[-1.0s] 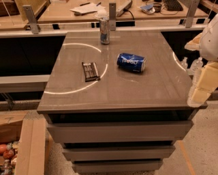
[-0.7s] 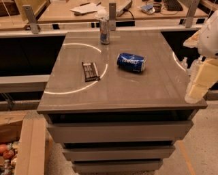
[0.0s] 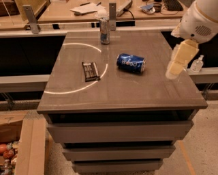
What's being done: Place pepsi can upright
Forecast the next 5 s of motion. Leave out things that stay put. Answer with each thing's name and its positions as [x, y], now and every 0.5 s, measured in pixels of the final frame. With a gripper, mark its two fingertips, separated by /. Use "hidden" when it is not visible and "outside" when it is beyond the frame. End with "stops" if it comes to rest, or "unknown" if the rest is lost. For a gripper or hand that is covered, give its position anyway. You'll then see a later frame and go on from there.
blue Pepsi can: [131, 63] [132, 63] [131, 64] [131, 63] [131, 64] [131, 64] [131, 64] [136, 55] [141, 50] [140, 48] [138, 50]
robot gripper with yellow fingers: [171, 76]/[174, 57] [151, 68]/[155, 52] [136, 66]/[139, 52] [126, 68]/[129, 54] [120, 70]/[123, 56] [119, 71]/[123, 57] [121, 70]/[124, 58] [125, 62]/[128, 49] [128, 53]/[131, 40] [129, 50]/[132, 37] [129, 50]/[132, 38]

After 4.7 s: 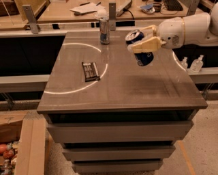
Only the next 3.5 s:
blue Pepsi can: [139, 48] [137, 51] [136, 54] [134, 57] [134, 59] stops
robot gripper with yellow fingers: [130, 49]/[133, 37] [129, 51]/[131, 39] [128, 54]/[131, 42] [127, 57]/[130, 45] [127, 59]/[130, 48] [127, 61]/[130, 49] [129, 62]/[131, 50] [129, 63]/[132, 50]

